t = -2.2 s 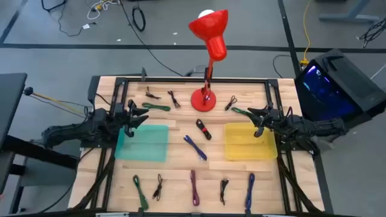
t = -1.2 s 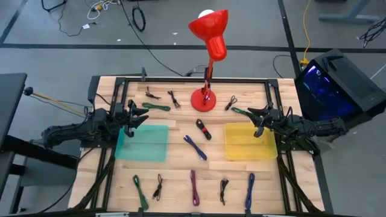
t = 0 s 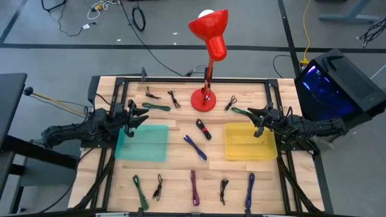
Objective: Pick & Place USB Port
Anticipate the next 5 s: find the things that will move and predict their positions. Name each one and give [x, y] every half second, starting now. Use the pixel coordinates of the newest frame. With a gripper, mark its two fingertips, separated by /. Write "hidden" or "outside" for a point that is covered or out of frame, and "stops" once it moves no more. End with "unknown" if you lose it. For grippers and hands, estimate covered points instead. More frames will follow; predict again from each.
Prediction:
black USB cable: [152, 94] [152, 94] [152, 94] [152, 94] hidden hidden hidden hidden hidden hidden [147, 105]
robot's left gripper: [149, 111]/[149, 116] [149, 111]/[149, 116] [148, 107]/[149, 112] [145, 102]/[146, 106] [144, 82]/[148, 87] [152, 95]/[152, 101] [152, 92]/[152, 97] [152, 94]/[152, 99] [153, 95]/[153, 98] [150, 97]/[150, 97] [145, 109]/[145, 109]
robot's right gripper: [246, 112]/[247, 109] [246, 112]/[247, 109] [246, 112]/[248, 109] [254, 105]/[254, 102] [247, 116]/[246, 113] [242, 119]/[242, 115] [236, 121]/[236, 118] [234, 125]/[234, 121] [234, 127]/[233, 123] [234, 123]/[234, 119] [234, 119]/[234, 116]

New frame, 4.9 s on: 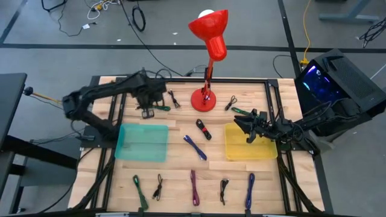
black USB cable: [147, 105] hidden hidden hidden [143, 152] stops
robot's left gripper: [147, 106]/[147, 106] [136, 128]/[136, 128] [135, 149]/[135, 149] [137, 146]/[139, 151] [154, 115]/[156, 122] [168, 98]/[168, 105] [171, 102]/[169, 108] [173, 98]/[172, 104] [175, 96]/[173, 102] [176, 99]/[174, 105] [175, 105]/[175, 106]

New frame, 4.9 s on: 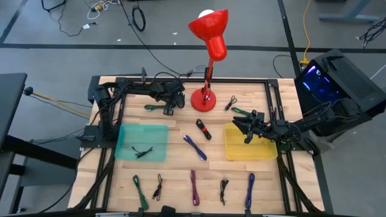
black USB cable: hidden hidden [153, 113] hidden hidden [144, 145] [144, 145] [144, 145] hidden hidden hidden
robot's left gripper: [175, 105]/[175, 106] [173, 102]/[173, 102] [151, 120]/[151, 120] [140, 143]/[141, 143] [138, 147]/[138, 148] [142, 135]/[144, 142] [148, 125]/[150, 132] [151, 118]/[155, 125] [157, 119]/[160, 126] stops
robot's right gripper: [232, 121]/[233, 118] [232, 120]/[233, 118] [233, 118]/[234, 116] [233, 119]/[234, 116] [232, 119]/[233, 117] [233, 116]/[234, 113] [236, 97]/[239, 95] [232, 100]/[238, 97] [229, 102]/[237, 99] stops

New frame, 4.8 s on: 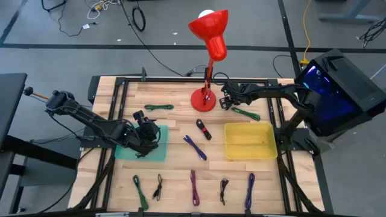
black USB cable: [231, 103] [231, 103] [232, 101] [221, 105] [203, 130] [193, 129] [190, 128] [188, 130] [175, 135] [151, 139] [138, 139]
robot's left gripper: [157, 120]/[160, 128] [157, 121]/[161, 128] [160, 121]/[163, 128] [168, 123]/[172, 130] [184, 125]/[185, 134] [187, 127]/[186, 136] [193, 127]/[192, 136] [193, 133]/[193, 135] [184, 134]/[184, 135] [147, 139]/[147, 140] [132, 140]/[133, 142]
robot's right gripper: [228, 102]/[236, 100] [228, 102]/[232, 101] [229, 101]/[230, 101] [216, 105]/[216, 105] [200, 133]/[200, 133] [189, 129]/[189, 129] [187, 130]/[187, 130] [187, 130]/[187, 129] [192, 121]/[193, 118] [204, 116]/[206, 113] [204, 116]/[206, 113]

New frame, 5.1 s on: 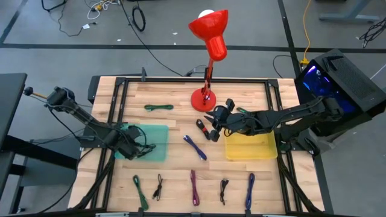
green USB cable: [159, 107] [159, 107] [159, 107] [159, 107] [159, 107] [160, 107] [160, 104] [165, 100] [172, 100] [178, 107] [185, 115]
robot's left gripper: [131, 138]/[133, 141] [135, 123]/[139, 131] [140, 102]/[144, 110] [145, 93]/[148, 101] [148, 99]/[151, 106] [152, 102]/[155, 109] [153, 108]/[154, 108] [165, 97]/[165, 98] [168, 108]/[168, 108] [175, 118]/[175, 118] [185, 121]/[185, 121]
robot's right gripper: [204, 116]/[206, 113] [205, 114]/[206, 111] [203, 114]/[205, 111] [202, 119]/[203, 116] [201, 118]/[202, 115] [202, 121]/[203, 118] [200, 121]/[201, 118] [200, 121]/[202, 118] [191, 120]/[192, 116] [187, 121]/[189, 112] [185, 121]/[187, 111]

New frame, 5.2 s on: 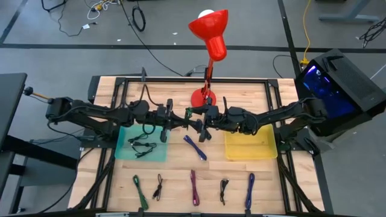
green USB cable: [188, 118] [190, 116] [200, 116] [230, 126] [244, 135] [243, 142] [241, 143] stops
robot's left gripper: [188, 122]/[188, 122] [189, 120]/[189, 123] [184, 118]/[183, 123] [172, 118]/[172, 122] [170, 120]/[170, 124] stops
robot's right gripper: [184, 119]/[186, 109] [184, 114]/[184, 113] [193, 112]/[193, 111] [227, 128]/[228, 127] [245, 135]/[245, 135] [244, 136]/[248, 133] [247, 121]/[254, 117] [244, 105]/[251, 101] [240, 105]/[245, 101] [239, 110]/[244, 106] [241, 115]/[245, 112]

